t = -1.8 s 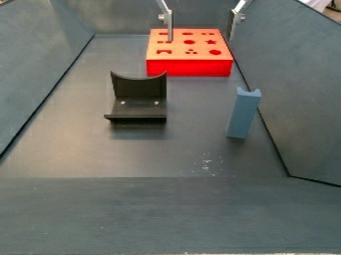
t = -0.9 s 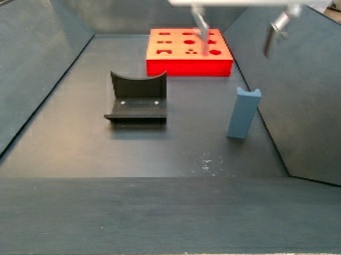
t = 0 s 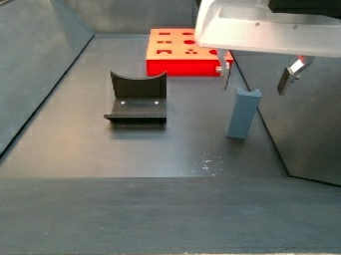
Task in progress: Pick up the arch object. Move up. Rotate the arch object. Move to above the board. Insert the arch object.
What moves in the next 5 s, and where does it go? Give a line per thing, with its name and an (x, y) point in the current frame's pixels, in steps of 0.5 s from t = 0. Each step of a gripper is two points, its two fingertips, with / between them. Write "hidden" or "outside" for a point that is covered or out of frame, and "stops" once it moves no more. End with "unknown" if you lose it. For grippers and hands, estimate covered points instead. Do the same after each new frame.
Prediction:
blue arch block: (244, 113) (244, 113) (243, 113) (242, 112) (242, 110) (243, 97) (237, 63) (224, 24) (223, 5) (225, 7) (227, 7)
gripper: (227, 87)/(276, 92) (222, 102)/(268, 108) (229, 108)/(257, 111) (234, 107)/(255, 109) (234, 107)/(254, 109) (236, 94)/(257, 97) (223, 58)/(245, 61) (211, 15)/(233, 18) outside outside/(235, 1) outside/(234, 1)

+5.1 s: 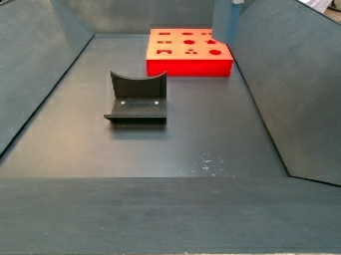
blue arch block: (227, 7) (228, 7) (227, 7) (226, 7) (225, 7) (225, 7) (224, 7) (225, 19) (220, 50) (215, 74) (213, 87)
gripper: outside/(234, 1) outside/(230, 0) outside outside outside outside outside (236, 10)/(214, 10) (228, 44)/(209, 45) (223, 68)/(205, 68) (220, 81)/(203, 81)

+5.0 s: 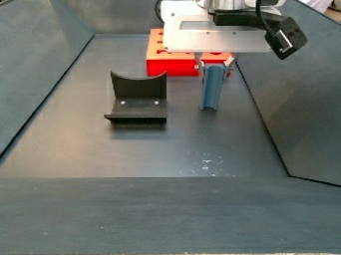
gripper: (220, 81)/(203, 81) (230, 79)/(192, 79) (236, 55)/(195, 55) (236, 50)/(198, 54) (231, 48)/(202, 58) (225, 46)/(208, 61) (219, 45)/(215, 62) (212, 44)/(223, 62) (206, 45)/(230, 62) (200, 47)/(235, 60) (197, 49)/(238, 57)

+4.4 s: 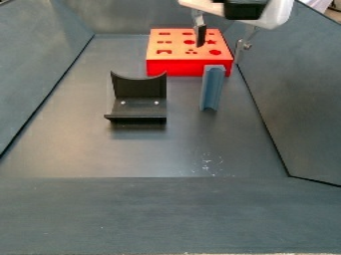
blue arch block: (213, 87) (213, 87) (213, 87) (213, 87) (213, 87) (213, 81) (213, 57) hidden hidden hidden hidden
gripper: (201, 46)/(234, 60) (198, 48)/(238, 58) (196, 51)/(238, 54) (197, 55)/(238, 56) (195, 76)/(233, 76) (203, 83)/(220, 83) (201, 56)/(220, 57) (201, 20)/(222, 21) outside outside outside

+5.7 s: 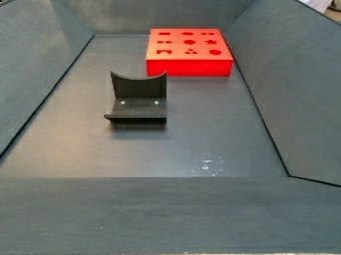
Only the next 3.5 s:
blue arch block: hidden hidden (164, 5) (164, 14) (165, 23) (166, 32) (164, 34) (164, 35)
gripper: outside outside (155, 4)/(170, 4) (155, 22)/(169, 23) (156, 29)/(170, 29) (159, 30)/(173, 30) (155, 30)/(169, 30) (157, 40)/(171, 40)

